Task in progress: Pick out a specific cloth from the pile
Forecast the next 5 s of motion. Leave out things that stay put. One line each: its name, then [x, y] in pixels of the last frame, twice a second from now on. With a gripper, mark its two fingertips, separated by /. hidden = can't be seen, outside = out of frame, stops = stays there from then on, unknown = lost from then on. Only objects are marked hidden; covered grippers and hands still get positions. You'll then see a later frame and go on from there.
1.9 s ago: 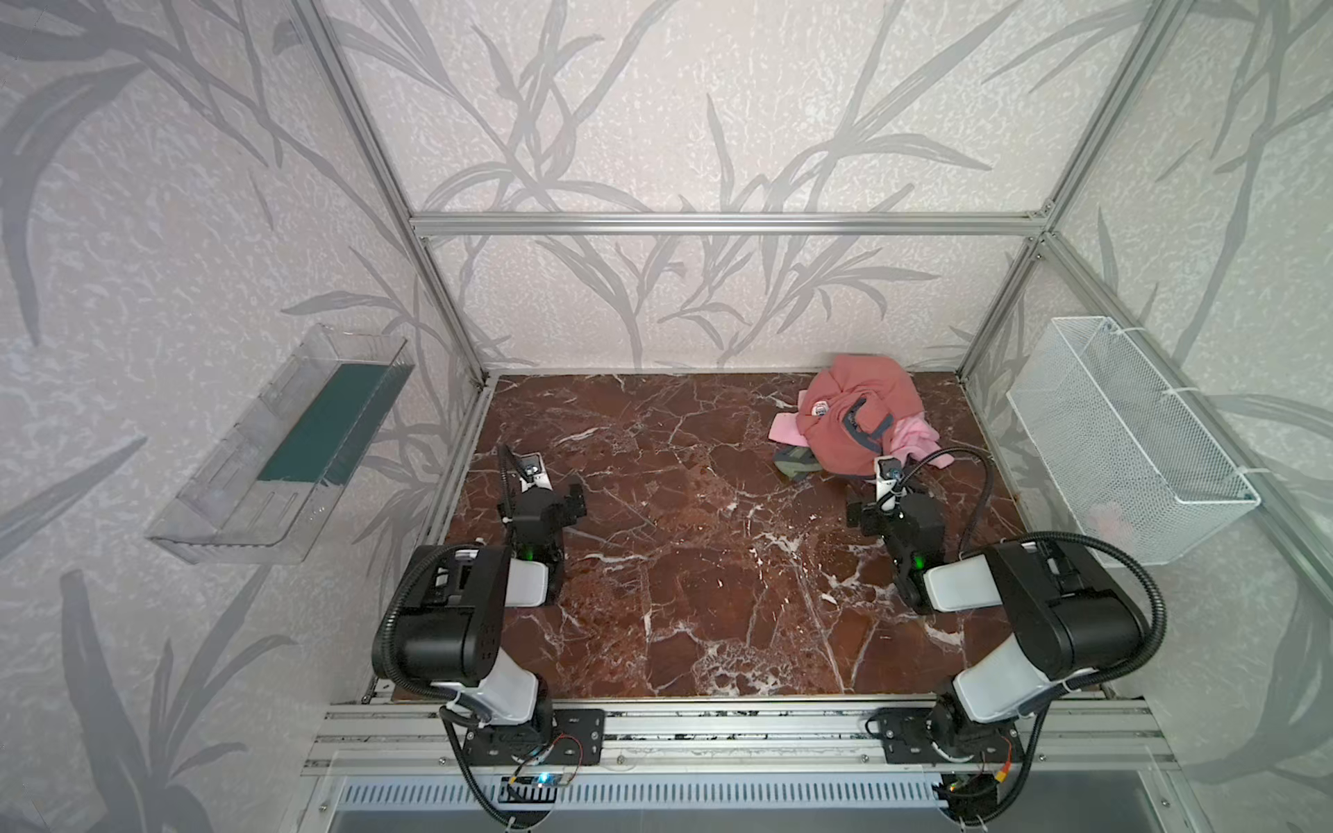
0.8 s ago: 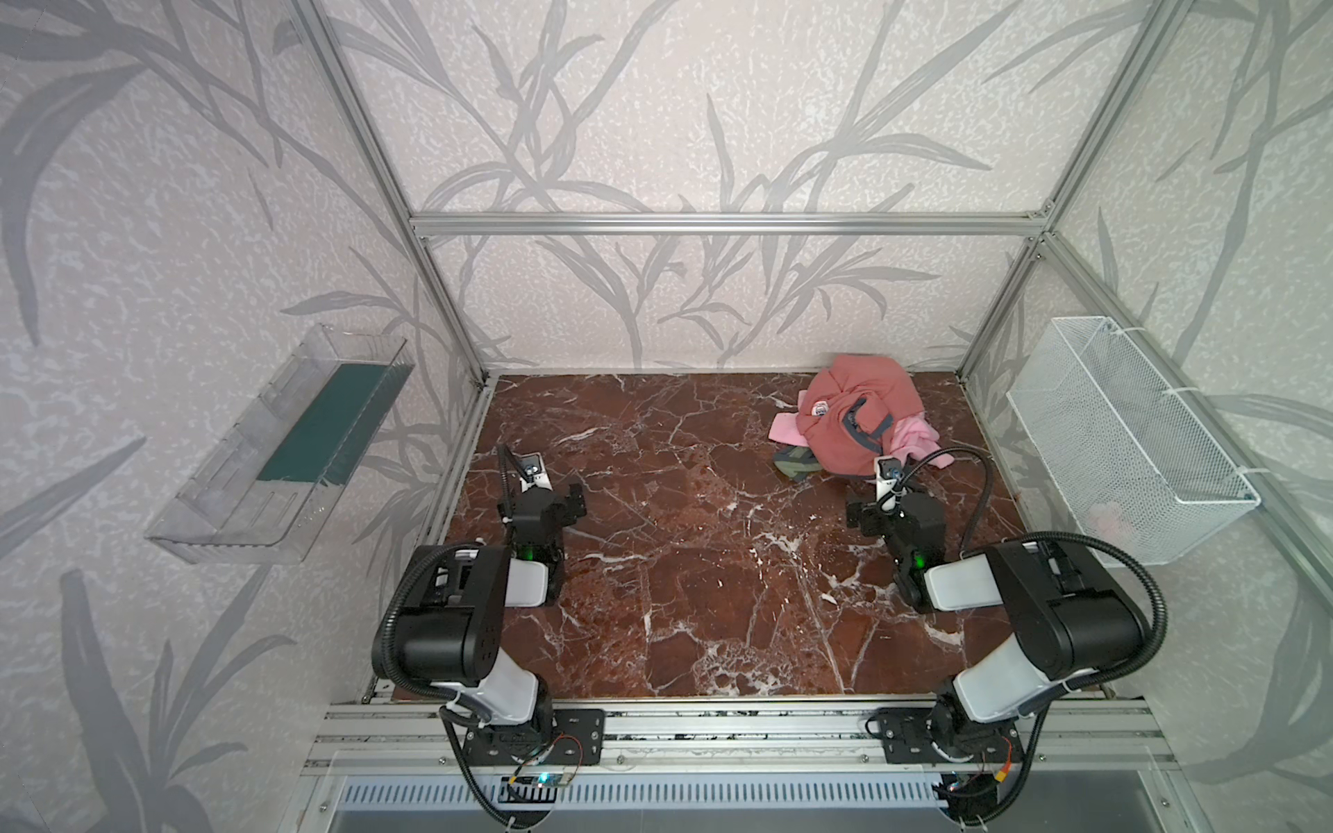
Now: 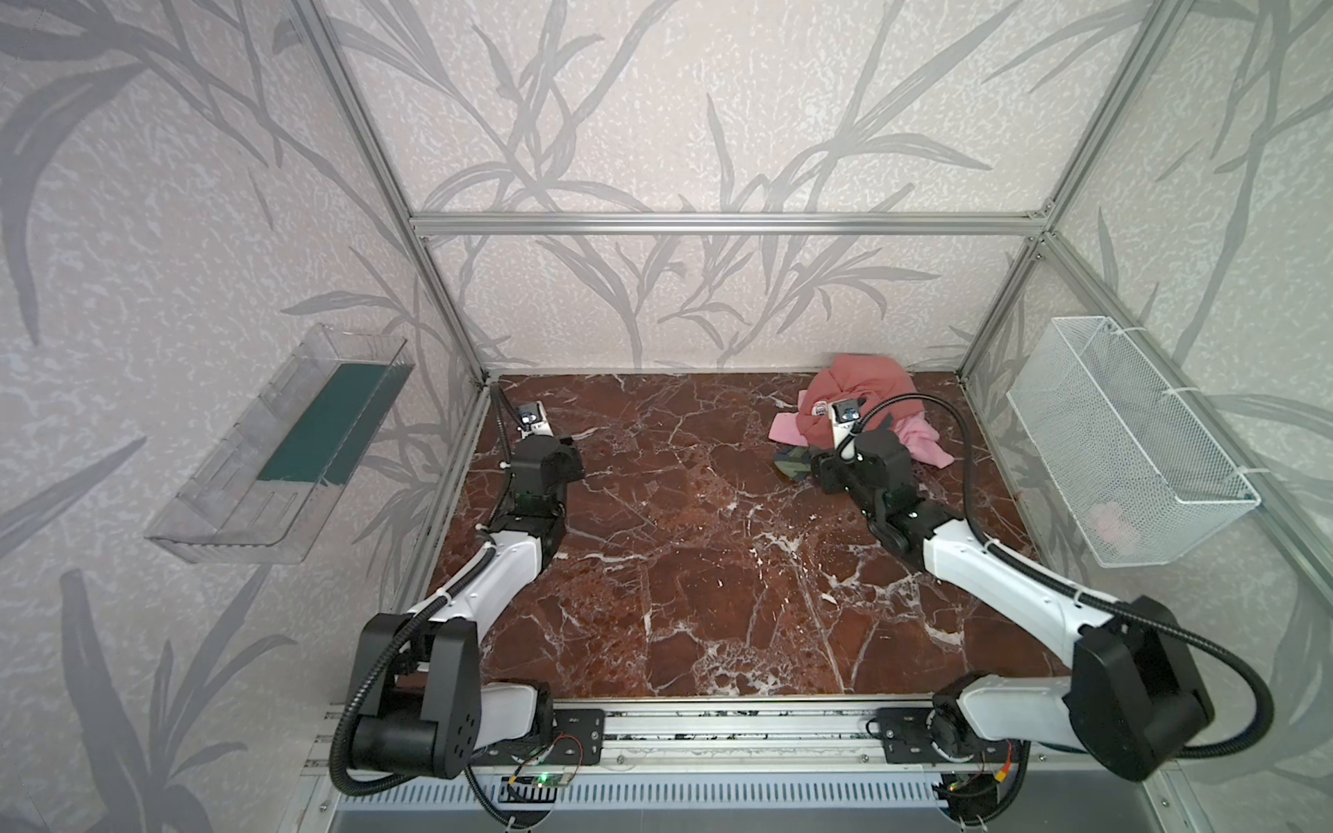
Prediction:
green tank top: [804, 458] [804, 458] [804, 458] [804, 458] [804, 460] [857, 462] [872, 441] [847, 439] [852, 420] [879, 407] [896, 407]
light pink cloth: [860, 435] [860, 435] [860, 435] [860, 435] [860, 435] [847, 443] [855, 444] [858, 455] [870, 456] stops
dusty red cloth: [858, 412] [858, 412] [858, 412] [858, 412] [860, 412] [866, 410] [882, 408] [932, 459] stops
robot's left gripper: [538, 441]/[563, 435] [569, 448]/[592, 442] [571, 448]/[594, 442] [572, 448]/[594, 443] [572, 448]/[594, 443] [573, 441]/[595, 435] stops
robot's right gripper: [812, 444]/[849, 435] [774, 473]/[800, 467] [773, 471]/[800, 465] [782, 470]/[797, 466] [802, 451]/[802, 451] [858, 398]/[858, 398] [895, 360]/[895, 360] [903, 330]/[903, 330] [925, 281]/[925, 281] [964, 238]/[964, 238] [983, 222]/[983, 222]

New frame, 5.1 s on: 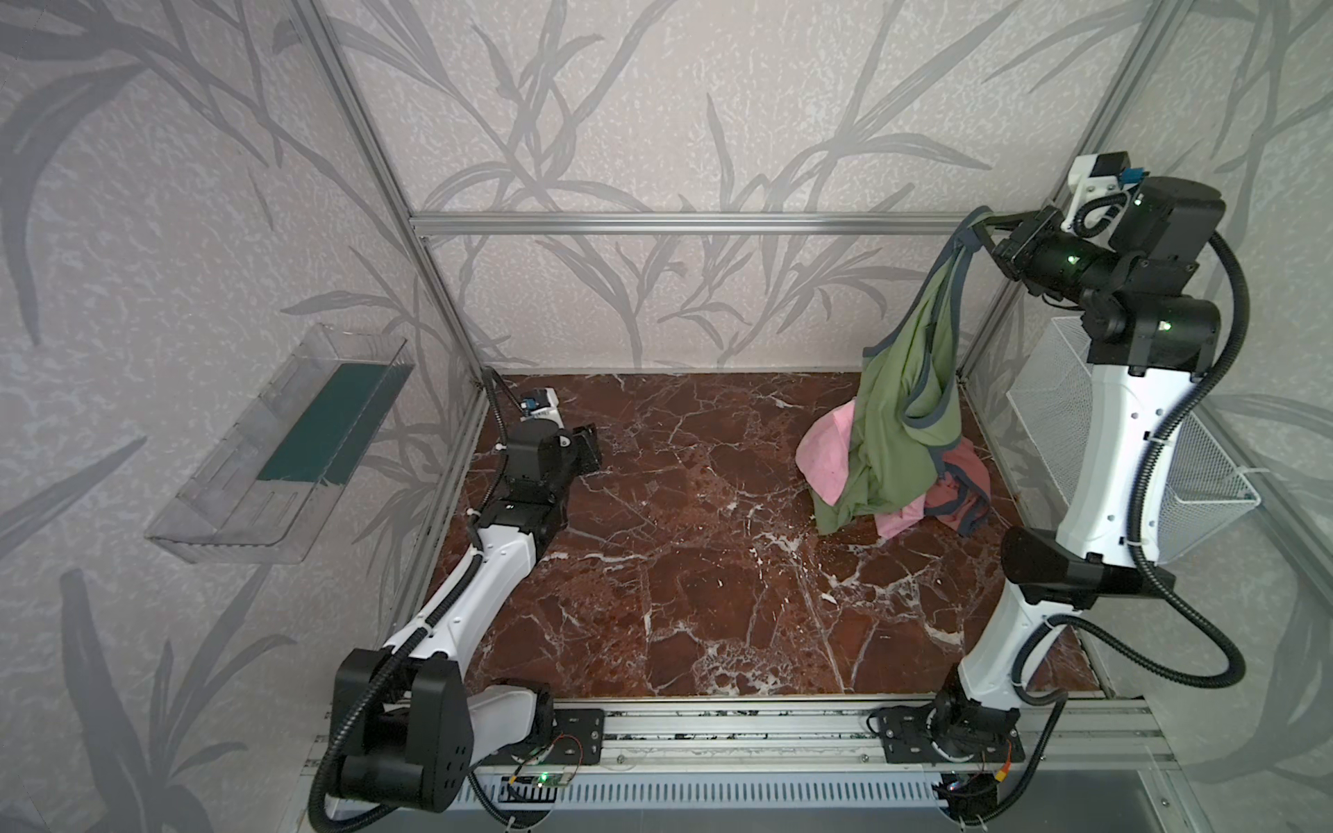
green tank top: [900, 408] [900, 383] [869, 385] [831, 398] [758, 454] [705, 505] [676, 526] stops
robot's left gripper: [572, 432]/[593, 426] [574, 434]/[595, 427] [572, 434]/[593, 428] [554, 427]/[576, 420] [535, 448]/[559, 441] [515, 456]/[541, 448] [503, 465]/[530, 458] [552, 467]/[575, 462] [580, 462]/[601, 457] stops
robot's right gripper: [975, 222]/[975, 222] [993, 192]/[993, 192] [990, 179]/[990, 179] [898, 217]/[898, 217] [810, 268]/[810, 268] [631, 348]/[631, 348] [553, 432]/[571, 420] [658, 486]/[685, 468] [769, 515]/[802, 510] [769, 520]/[793, 520] [777, 489]/[777, 489]

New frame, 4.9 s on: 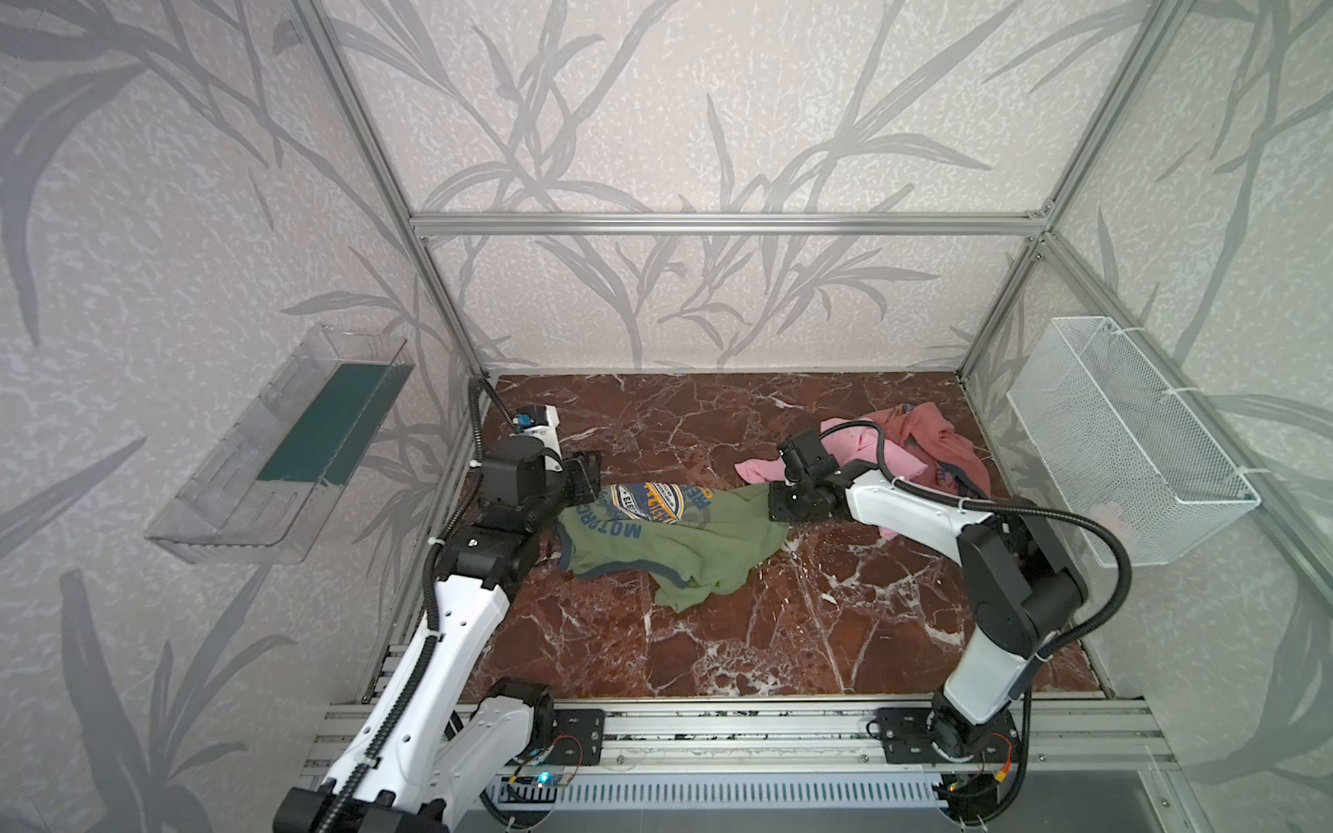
green tank top: [679, 535] [689, 491] [658, 506] [641, 522] [631, 531] [631, 531] [628, 526] [625, 523] [623, 519] stops
robot's left gripper: [578, 458]/[600, 454] [575, 457]/[597, 453] [556, 460]/[578, 455] [540, 470]/[563, 464] [588, 468]/[611, 465] [658, 515]/[685, 517] [688, 543]/[722, 551] [689, 560]/[714, 567] [695, 556]/[695, 556] [690, 482]/[690, 482] [616, 479]/[616, 478]
robot's right gripper: [778, 506]/[778, 506] [767, 426]/[768, 426] [648, 446]/[648, 446] [561, 500]/[574, 490] [652, 498]/[672, 486] [768, 500]/[792, 496] stops

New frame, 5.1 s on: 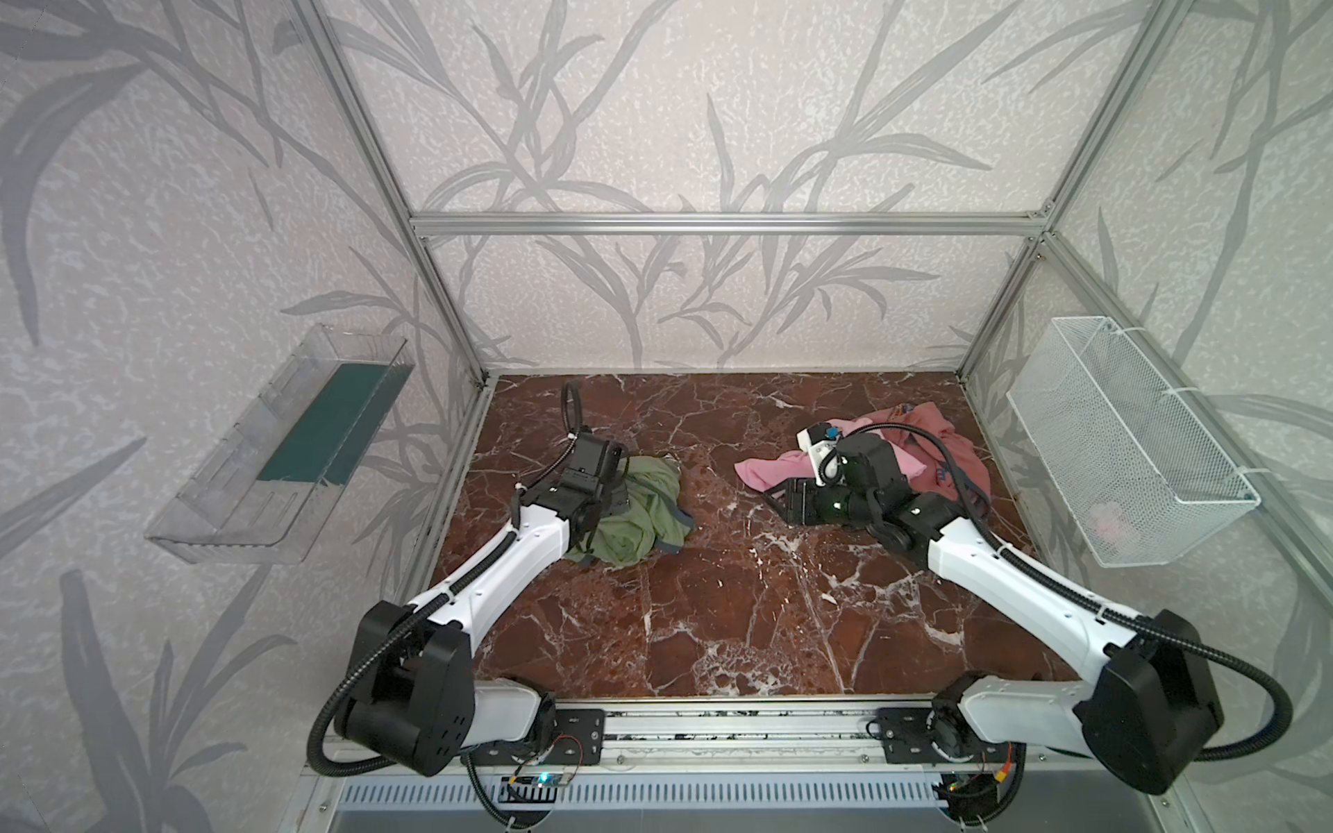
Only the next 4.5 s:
green tank top: [623, 512] [617, 514] [617, 514] [616, 514] [600, 479] [584, 455] stops
robot's left gripper: [604, 492]/[604, 492] [583, 526]/[583, 526] [581, 518]/[597, 512] [627, 528]/[638, 525] [605, 496]/[614, 493] [587, 465]/[596, 462] [605, 438]/[627, 433] [545, 464]/[581, 458] [506, 491]/[542, 481] [520, 495]/[554, 487]
robot's right gripper: [765, 496]/[786, 495] [760, 494]/[781, 493] [760, 493]/[781, 492] [759, 493]/[781, 493] [746, 470]/[768, 469] [748, 468]/[771, 467] [797, 449]/[823, 447] [860, 484]/[898, 479] stops

